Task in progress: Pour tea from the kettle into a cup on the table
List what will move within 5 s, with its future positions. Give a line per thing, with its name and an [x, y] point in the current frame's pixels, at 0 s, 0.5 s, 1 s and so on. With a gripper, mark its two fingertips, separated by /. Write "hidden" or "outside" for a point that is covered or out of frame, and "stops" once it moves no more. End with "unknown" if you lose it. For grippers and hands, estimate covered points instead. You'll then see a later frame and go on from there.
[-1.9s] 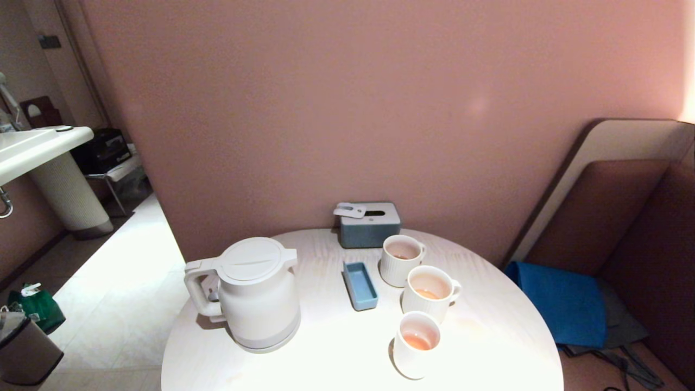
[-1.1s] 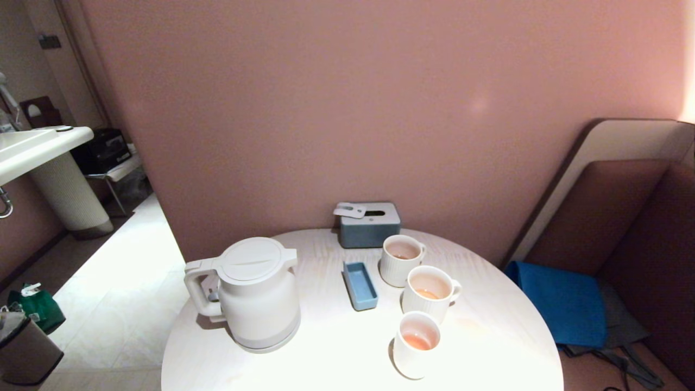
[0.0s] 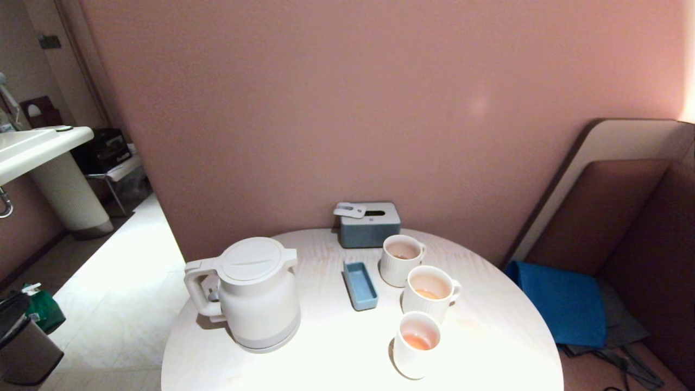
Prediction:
robot's left gripper: [23, 286]/[26, 286] [121, 256]/[124, 256] [168, 288]/[171, 288] [183, 281]/[185, 281] [184, 279]/[201, 278] [171, 283]/[211, 283] [166, 277]/[215, 276] [166, 275]/[217, 274] [169, 282]/[219, 282] [172, 275]/[222, 274] [174, 270]/[223, 268]

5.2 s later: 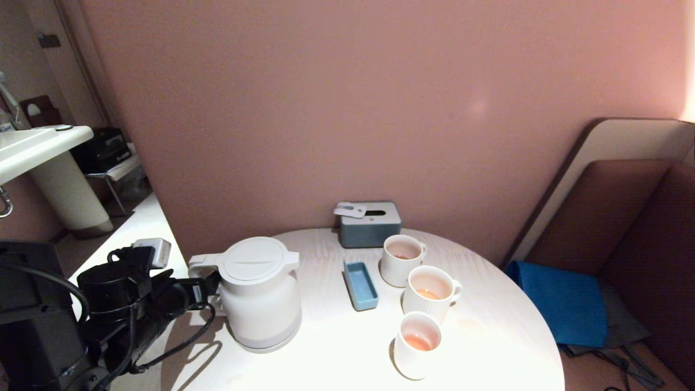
white electric kettle: [255, 291] [255, 291] [254, 291] [252, 290] [248, 276] [244, 262] [242, 250] [242, 248] [247, 251] [274, 262] [299, 272]
robot's left gripper: [175, 267]/[224, 265] [177, 264]/[226, 262] [195, 265]/[208, 264] [199, 263]/[207, 262] [197, 241]/[205, 241] [189, 225]/[198, 224] [183, 212]/[192, 211] [181, 210]/[191, 210] [190, 212]/[199, 211] [218, 218]/[228, 218] [246, 220]/[256, 222]

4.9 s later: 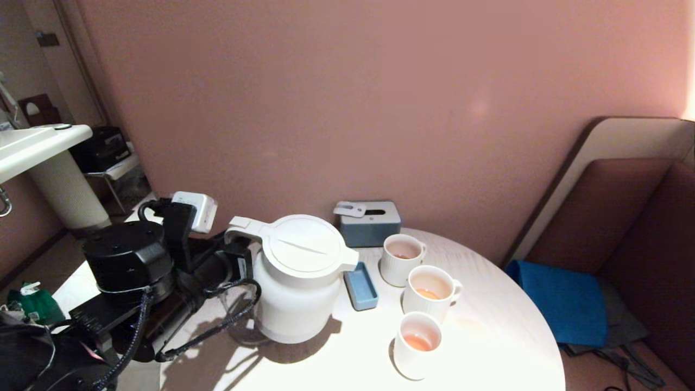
white electric kettle: [294, 277] [311, 260] [327, 236] [338, 226] [345, 218] [349, 211] [350, 205] [351, 200] [354, 201] [357, 211] [356, 212]
robot's left gripper: [239, 220]/[249, 222] [255, 207]/[265, 208] [273, 180]/[283, 181] [290, 179]/[299, 180] [301, 168]/[309, 170] [306, 159]/[315, 162] [311, 155]/[319, 158] [315, 149]/[322, 152] [321, 148]/[329, 152] [329, 154]/[337, 158] [331, 154]/[338, 159]

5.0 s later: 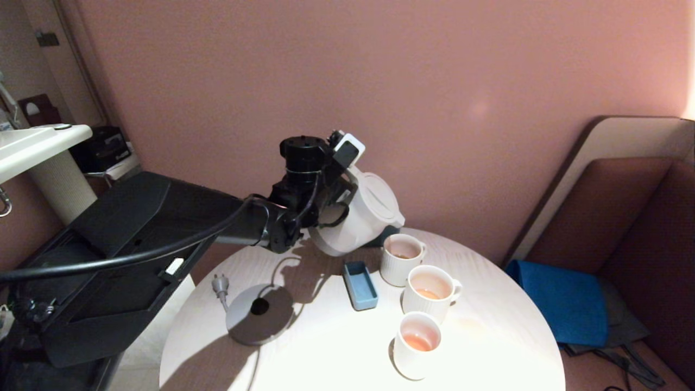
white electric kettle: [356, 212] [359, 204] [362, 197] [363, 199] [362, 201] [357, 206] stops
robot's left gripper: [331, 154]/[338, 159] [336, 143]/[343, 148] [343, 137]/[350, 142] [344, 136]/[350, 142] [345, 136]/[351, 142] [344, 144]/[349, 150] [342, 146]/[347, 153] [344, 142]/[349, 149] [346, 139]/[350, 145] stops

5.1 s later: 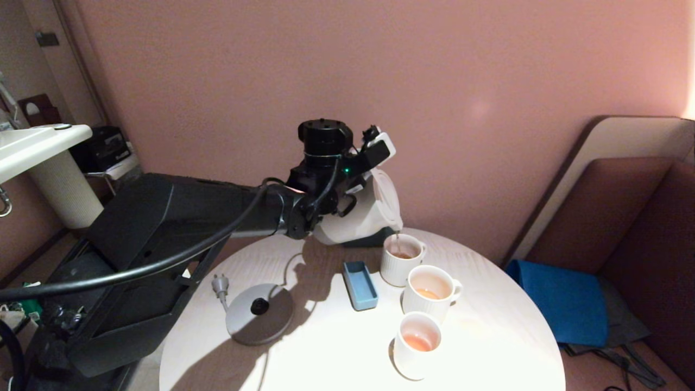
white electric kettle: [357, 206] [363, 204] [363, 200] [360, 203] [367, 210] [374, 217] [379, 221] stops
robot's left gripper: [350, 140]/[354, 147] [350, 140]/[355, 146] [340, 143]/[347, 148] [339, 139]/[346, 144] [355, 139]/[362, 145] [359, 149]/[366, 155] [363, 152]/[369, 159] [369, 149]/[376, 157] [373, 146]/[379, 153] stops

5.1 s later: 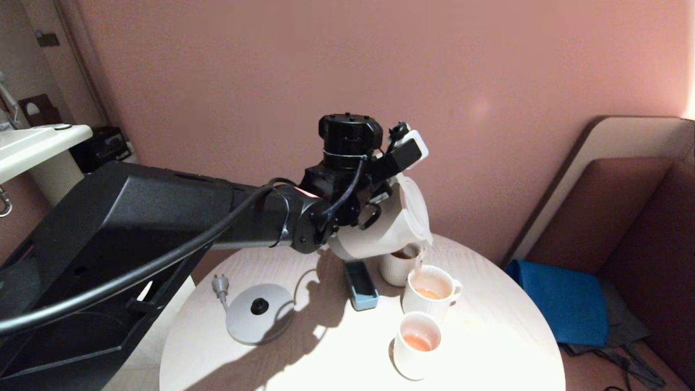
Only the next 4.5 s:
robot's left gripper: [374, 145]/[379, 152] [375, 145]/[379, 153] [376, 145]/[380, 153] [378, 145]/[382, 153] [381, 146]/[385, 154] [384, 146]/[388, 155] [387, 148]/[391, 156] [390, 149]/[394, 158] [387, 150]/[391, 158] [371, 157]/[377, 164]

